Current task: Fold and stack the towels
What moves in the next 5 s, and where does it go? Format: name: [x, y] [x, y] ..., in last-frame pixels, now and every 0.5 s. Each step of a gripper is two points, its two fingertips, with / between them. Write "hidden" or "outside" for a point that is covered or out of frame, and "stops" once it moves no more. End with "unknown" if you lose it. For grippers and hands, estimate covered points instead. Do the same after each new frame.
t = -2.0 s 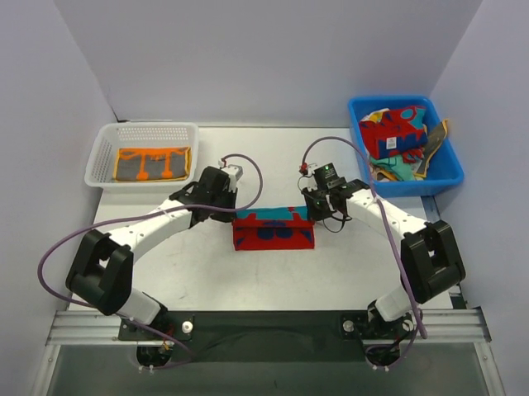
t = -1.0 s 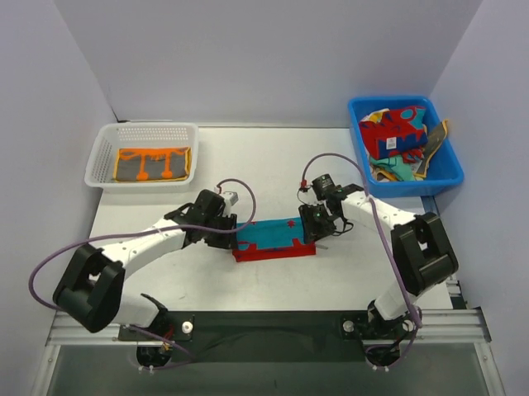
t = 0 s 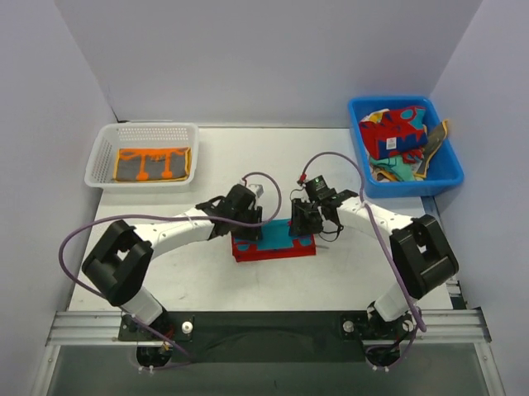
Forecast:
teal and red towel: [274, 240] [275, 243] [276, 243] [277, 244] [276, 245] [278, 245] [281, 244] [282, 244] [289, 241] [298, 238] [299, 238]
robot's left gripper: [253, 236]/[262, 237] [254, 260]/[262, 262] [248, 242]/[255, 242] [239, 253]/[248, 251] [252, 222]/[257, 221] [247, 232]/[249, 231] [245, 221]/[249, 220] [255, 243]/[260, 242] [250, 247]/[253, 245] [243, 237]/[248, 235] [271, 219]/[275, 217]
robot's right gripper: [290, 234]/[296, 234] [294, 252]/[298, 251] [295, 256]/[299, 256] [295, 253]/[303, 252] [261, 213]/[276, 213] [268, 222]/[281, 226] [272, 217]/[285, 222] [270, 215]/[283, 219] [302, 214]/[311, 222] [308, 210]/[319, 219] [306, 212]/[318, 220]

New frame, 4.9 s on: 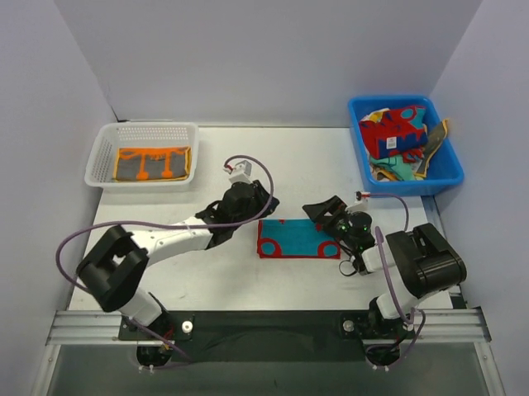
teal and red towel: [299, 238] [300, 238] [302, 238] [302, 238] [302, 238] [302, 238] [291, 238] [285, 237] [248, 205] [205, 159] [171, 143]
robot's left gripper: [272, 202]/[277, 200] [265, 228]/[269, 227] [251, 216]/[268, 211] [175, 205]/[200, 194] [171, 225]/[197, 216] [192, 236]/[213, 223] [234, 237]/[253, 225] [249, 234]/[258, 229] [237, 198]/[238, 197] [179, 136]/[180, 136] [141, 129]/[142, 129]
robot's right gripper: [306, 209]/[317, 217] [310, 212]/[320, 221] [314, 199]/[329, 206] [264, 239]/[279, 230] [258, 258]/[266, 249] [267, 251]/[267, 251] [258, 243]/[259, 243] [252, 241]/[252, 240] [245, 246]/[263, 232] [253, 243]/[271, 228] [252, 246]/[270, 232]

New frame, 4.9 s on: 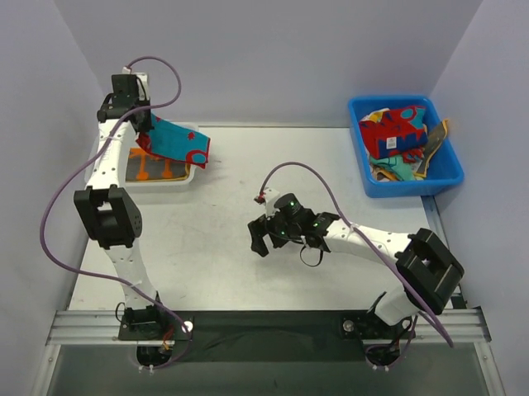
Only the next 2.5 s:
teal and red towel: [172, 141] [164, 154] [162, 157] [158, 160] [154, 162] [154, 163]
robot's left gripper: [143, 128]/[144, 128] [138, 141]/[139, 141] [132, 142]/[133, 142] [117, 144]/[133, 145] [112, 145]/[142, 139] [115, 182]/[150, 175]
robot's right gripper: [253, 247]/[271, 233] [252, 248]/[270, 233] [251, 248]/[269, 234] [252, 249]/[269, 235] [273, 221]/[297, 211] [355, 194]/[389, 198]

